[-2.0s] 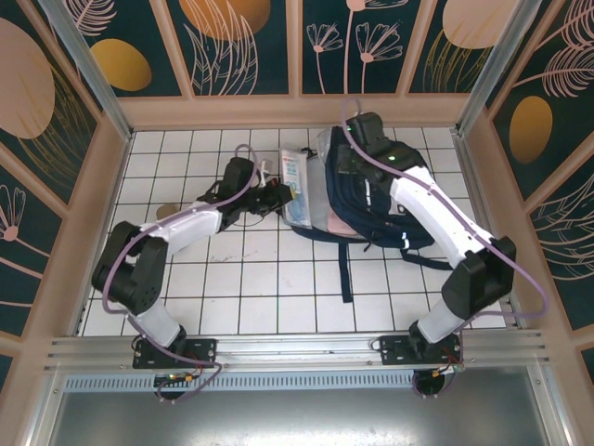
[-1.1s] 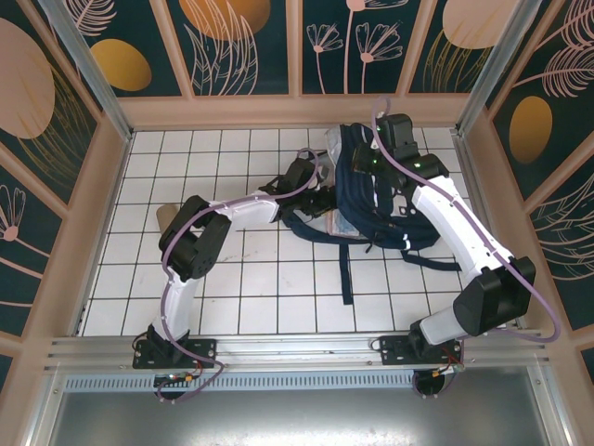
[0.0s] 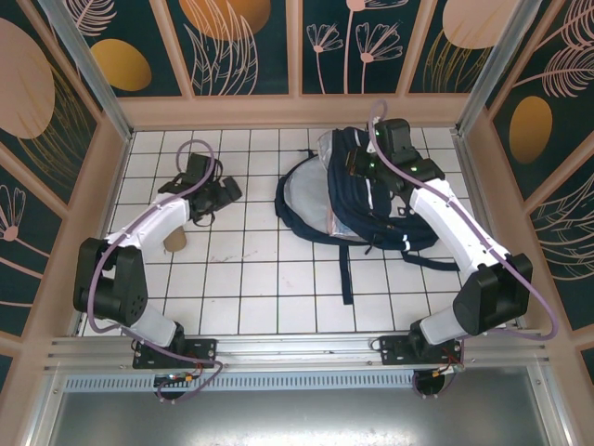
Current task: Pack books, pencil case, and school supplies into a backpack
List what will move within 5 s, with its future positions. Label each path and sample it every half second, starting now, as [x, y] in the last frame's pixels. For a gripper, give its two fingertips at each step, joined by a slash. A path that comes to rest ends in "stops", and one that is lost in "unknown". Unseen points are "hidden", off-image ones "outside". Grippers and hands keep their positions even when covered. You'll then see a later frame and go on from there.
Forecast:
brown pencil case: [171, 228] [171, 228] [171, 228] [178, 224] [230, 197] [271, 201] [313, 204] [316, 204] hidden hidden hidden
left gripper: [239, 190]/[226, 201] [195, 203]/[160, 227] [190, 220]/[157, 239] [189, 219]/[168, 233] [243, 193]/[230, 203] [283, 192]/[272, 201] [322, 191]/[314, 199] [314, 178]/[304, 190] [312, 167]/[304, 178] [310, 171]/[305, 178] [300, 182]/[298, 187]
right gripper: [348, 163]/[349, 167] [344, 165]/[345, 170] [344, 165]/[345, 170] [344, 165]/[345, 170] [344, 165]/[345, 170] [344, 165]/[345, 170] [344, 165]/[345, 170] [338, 168]/[339, 173] [343, 185]/[350, 196] [350, 211]/[357, 223] [357, 233]/[363, 244]

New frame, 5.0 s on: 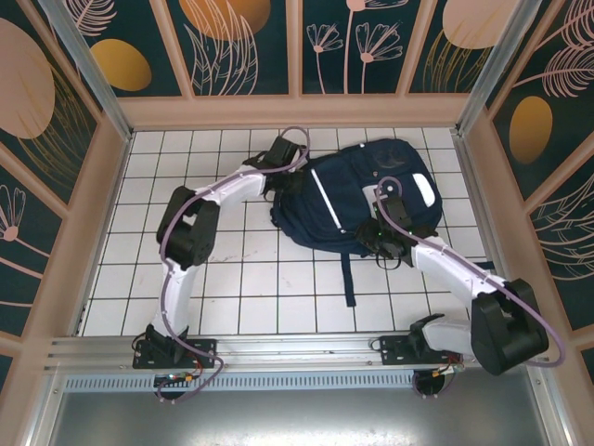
navy blue backpack: [357, 196] [321, 195] [292, 194] [293, 196] [293, 197] [295, 195] [303, 187] [308, 183] [311, 180] stops
left gripper: [300, 182]/[298, 187] [318, 225]/[316, 231] [331, 253]/[329, 260] [321, 221]/[316, 230] [292, 203]/[286, 213] [248, 205]/[244, 214] [258, 209]/[258, 213] [265, 211]/[264, 215] [269, 211]/[268, 216] stops
right gripper: [357, 233]/[363, 244] [346, 202]/[349, 209] [338, 178]/[341, 183] [344, 185]/[349, 194] [334, 206]/[341, 216] [315, 232]/[321, 240] [340, 211]/[343, 217] [308, 217]/[312, 225] [287, 222]/[292, 230] [280, 225]/[285, 230] [273, 227]/[279, 230]

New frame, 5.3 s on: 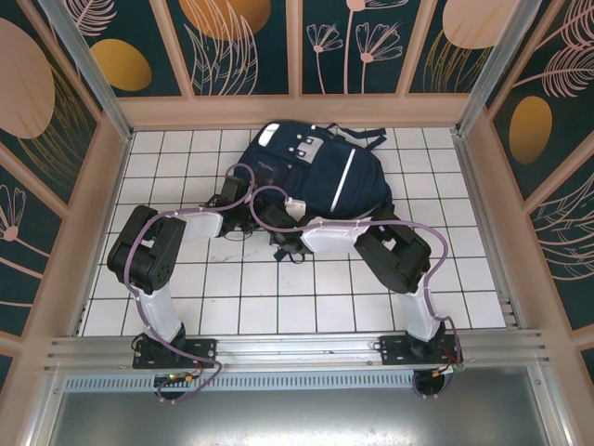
navy blue backpack: [314, 177] [313, 177] [299, 179] [293, 178] [293, 179] [293, 179] [295, 179] [284, 180] [270, 177] stops
left gripper: [271, 209]/[270, 214] [268, 211]/[267, 216] [255, 205]/[254, 210] [252, 199]/[247, 209] [271, 199]/[258, 217] [308, 215]/[290, 235] [324, 228]/[314, 237] [287, 224]/[283, 229] [235, 214]/[233, 217] [222, 206]/[220, 210] [262, 221]/[244, 245]
right gripper: [269, 229]/[275, 230] [280, 229]/[283, 230] [313, 233]/[315, 236] [331, 230]/[334, 234] [333, 230]/[335, 234] [334, 232]/[337, 236] [334, 233]/[337, 237] [322, 235]/[325, 239] [306, 231]/[308, 236] [294, 234]/[296, 239] [292, 235]/[294, 240]

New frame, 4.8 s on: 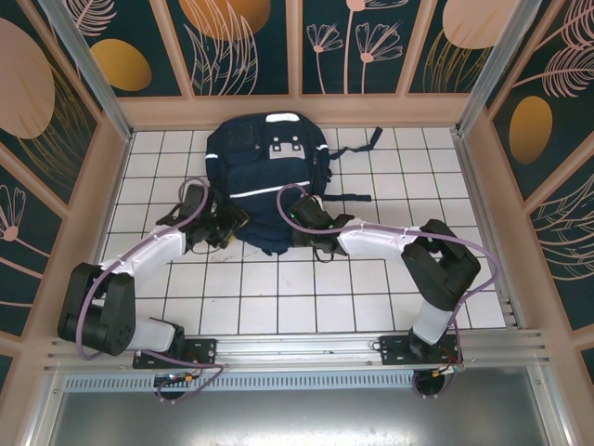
left gripper: [248, 218]/[228, 242] [284, 225]/[268, 250] [278, 230]/[270, 243] [245, 230]/[241, 239] [244, 230]/[240, 238] [242, 230]/[238, 237] [252, 229]/[248, 236] [275, 215]/[259, 230] [267, 197]/[244, 219] [220, 202]/[226, 212] [174, 208]/[207, 204]
right gripper: [292, 235]/[294, 240] [292, 235]/[294, 240] [291, 237]/[293, 242] [303, 226]/[305, 230] [312, 206]/[315, 211] [322, 186]/[325, 193] [341, 174]/[348, 184] [370, 177]/[387, 194] [385, 185]/[414, 204] [392, 192]/[428, 209] [399, 199]/[443, 213]

